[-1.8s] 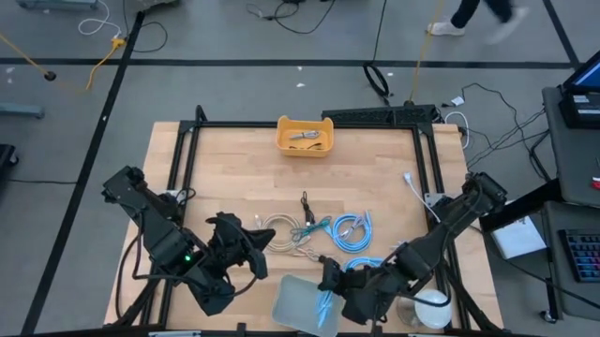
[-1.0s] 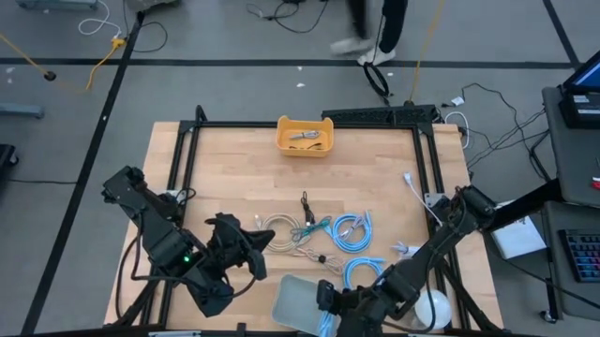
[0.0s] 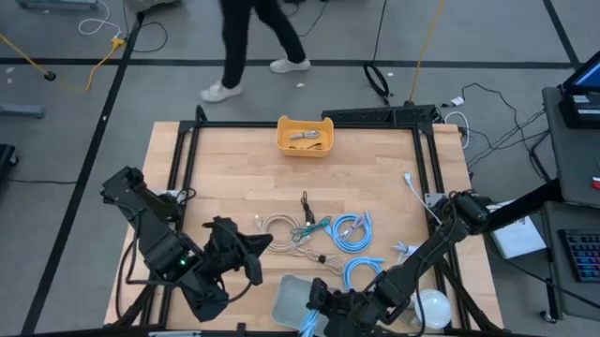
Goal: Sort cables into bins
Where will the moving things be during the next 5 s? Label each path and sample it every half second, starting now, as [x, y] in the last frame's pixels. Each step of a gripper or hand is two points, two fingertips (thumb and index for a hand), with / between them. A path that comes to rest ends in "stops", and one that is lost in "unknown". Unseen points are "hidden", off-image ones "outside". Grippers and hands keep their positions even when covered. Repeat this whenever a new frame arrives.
light blue cable bundle: [310, 324] [318, 322] [322, 320] [324, 319] [326, 317] [334, 316] [340, 315] stops
grey bin: [307, 305] [308, 304] [310, 303] [310, 303] [310, 303] [320, 303] [325, 304] stops
robot's left gripper: [273, 236]/[274, 237] [273, 237]/[274, 238] [273, 235]/[275, 236] [273, 234]/[274, 235] [273, 233]/[275, 234] [273, 231]/[275, 232] [274, 229]/[276, 230] [274, 232]/[276, 234] [306, 285]/[306, 285] [321, 306]/[321, 306] [313, 273]/[313, 273]
robot's right gripper: [309, 307]/[308, 306] [320, 302]/[319, 301] [324, 304]/[322, 303] [325, 312]/[317, 304] [333, 309]/[328, 303] [343, 307]/[342, 306] [346, 311]/[345, 309] [340, 312]/[333, 303] [342, 286]/[339, 275] [357, 293]/[354, 285] [367, 300]/[366, 296]

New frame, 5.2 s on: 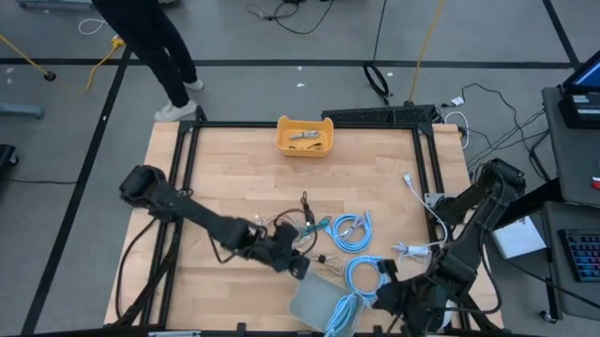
light blue cable bundle: [343, 314] [343, 314] [340, 312] [332, 306] [325, 301] [322, 301] [324, 301] [323, 301] [320, 301] stops
grey bin: [325, 304] [325, 304] [323, 304] [315, 303] [309, 302] [306, 302] [305, 302] [304, 302] [301, 302] stops
robot's left gripper: [306, 260]/[306, 260] [302, 258]/[302, 258] [299, 258]/[299, 258] [296, 264]/[296, 264] [288, 292]/[288, 292] [308, 313]/[308, 313] [318, 304]/[318, 304] [323, 300]/[323, 300] stops
robot's right gripper: [373, 309]/[373, 309] [367, 326]/[367, 326] [356, 332]/[356, 332] [347, 310]/[347, 310] [340, 303]/[340, 303] [338, 304]/[338, 304] [338, 304]/[338, 304] [336, 303]/[336, 303] [332, 301]/[332, 301] [331, 303]/[331, 303] [340, 291]/[340, 291]

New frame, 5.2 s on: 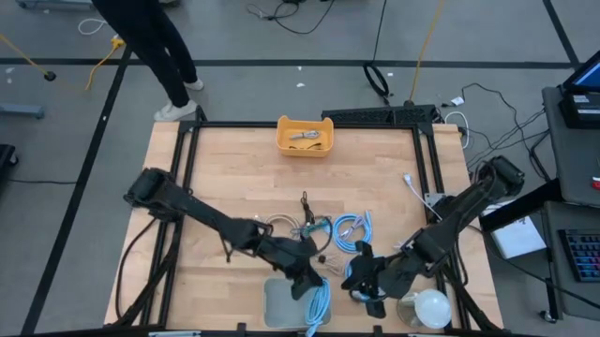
beige coiled cable: [280, 232] [280, 232] [280, 232] [280, 232] [282, 233] [288, 227] [293, 208] [309, 235] [296, 265] [303, 291] [310, 297]
small teal cable: [310, 228] [310, 228] [310, 228] [310, 228] [312, 228] [312, 223] [318, 202] [322, 195] stops
robot's left gripper: [322, 282]/[323, 286] [268, 231]/[269, 238] [273, 246]/[273, 253] [277, 239]/[276, 246] [277, 246]/[275, 257] [281, 251]/[281, 252] [286, 225]/[286, 225] [314, 247]/[314, 248] [302, 271]/[302, 271] [311, 303]/[311, 304] [316, 308]/[316, 309]
robot's right gripper: [342, 288]/[342, 287] [337, 276]/[336, 269] [342, 229]/[343, 221] [341, 219]/[343, 212] [340, 215]/[342, 208] [339, 216]/[341, 208] [339, 216]/[341, 208] [342, 216]/[344, 209] [343, 218]/[345, 210] [346, 219]/[347, 211] [348, 222]/[349, 214]

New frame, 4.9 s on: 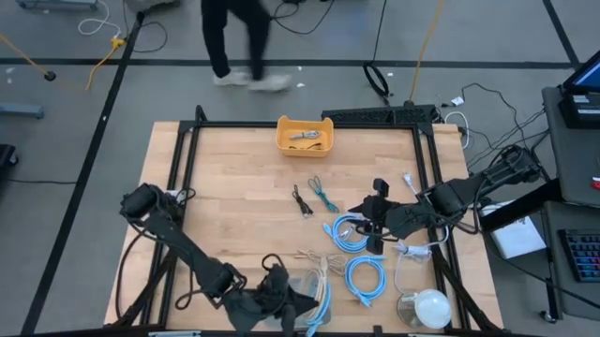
robot's left gripper: [319, 305]/[319, 305] [313, 311]/[313, 311] [326, 315]/[326, 315] [327, 312]/[327, 312] [322, 310]/[325, 313] [316, 304]/[321, 309] [316, 299]/[321, 304] [317, 300]/[325, 308] [297, 257]/[305, 266] [266, 223]/[274, 232] [269, 225]/[277, 236]
robot's right gripper: [347, 220]/[349, 212] [347, 224]/[348, 216] [347, 225]/[348, 217] [349, 226]/[349, 218] [349, 227]/[350, 219] [349, 227]/[349, 219] [348, 227]/[349, 219] [348, 227]/[348, 219] [359, 224]/[360, 216] [357, 248]/[358, 241] [352, 230]/[351, 223]

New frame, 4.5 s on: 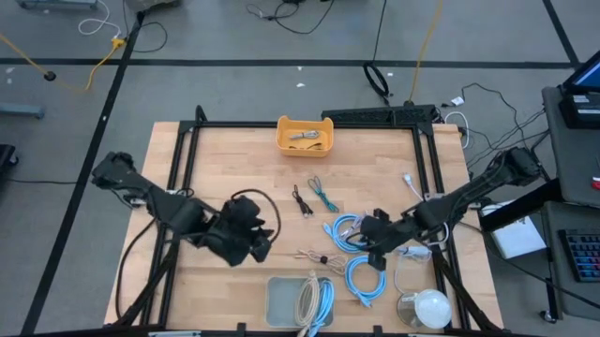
small lavender cable: [352, 227] [352, 227] [352, 227] [349, 227] [338, 216] [323, 159] [319, 132] [313, 134] [303, 134] [302, 140] [304, 140]
robot's right gripper: [357, 248]/[358, 241] [352, 230]/[351, 223] [354, 226]/[352, 220] [351, 231]/[349, 225] [342, 222]/[342, 220] [321, 162]/[322, 161] [329, 129]/[329, 128] [310, 143]/[310, 142] [312, 136]/[312, 135] [309, 141]/[309, 139] [307, 140]/[308, 137]

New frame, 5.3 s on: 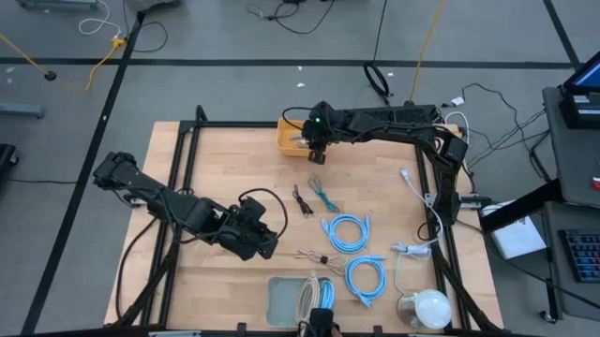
hand on the left: outside outside outside outside outside [245, 330]/[252, 313] [266, 335]/[275, 321] [268, 334]/[277, 320] [272, 334]/[281, 321] stops
robot's left gripper: [267, 226]/[277, 234] [268, 224]/[277, 233] [260, 175]/[265, 181] [280, 127]/[282, 131] [289, 125]/[291, 132] [292, 123]/[293, 131] [306, 137]/[306, 145] [299, 142]/[301, 149] [306, 137]/[307, 144] [304, 144]/[305, 151] [302, 148]/[302, 148]
robot's right gripper: [307, 142]/[309, 135] [308, 142]/[311, 134] [328, 186]/[329, 177] [344, 173]/[348, 165] [344, 153]/[349, 148] [340, 143]/[345, 138] [338, 147]/[342, 142] [335, 148]/[339, 143] stops

